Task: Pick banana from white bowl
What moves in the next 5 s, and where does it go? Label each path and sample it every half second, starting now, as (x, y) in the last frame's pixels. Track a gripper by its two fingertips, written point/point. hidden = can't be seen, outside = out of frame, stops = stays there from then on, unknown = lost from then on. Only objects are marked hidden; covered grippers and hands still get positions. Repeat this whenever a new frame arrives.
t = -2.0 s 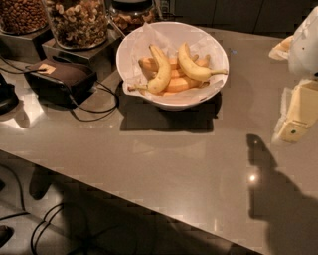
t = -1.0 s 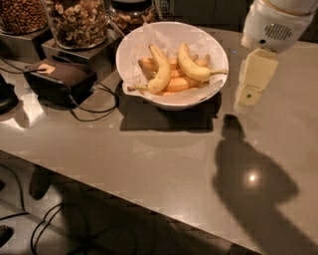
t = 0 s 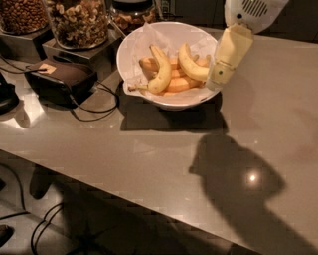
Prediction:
robot gripper: (212, 89)/(215, 77) (193, 82)/(200, 68) (180, 82)/(190, 67) (182, 80)/(198, 63) (186, 75)/(207, 57) (182, 75)/(203, 58) (178, 77)/(197, 59) (179, 79)/(196, 61) (185, 78)/(204, 62) (190, 76)/(207, 62) (194, 75)/(204, 62)

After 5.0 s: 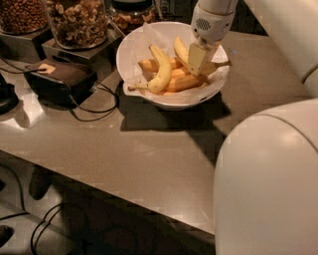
yellow banana: (197, 61) (197, 61) (195, 59) (200, 53) (200, 50) (209, 48) (217, 47) (226, 50) (236, 54) (239, 60) (243, 66)
robot gripper: (194, 75)/(204, 62) (195, 75)/(203, 62) (193, 73)/(201, 60) (199, 68)/(205, 55) (199, 65)/(204, 52) (207, 64)/(212, 51) (215, 63)/(219, 51) (225, 68)/(228, 55) (235, 72)/(238, 59) (240, 80)/(242, 66) (245, 87)/(246, 73)

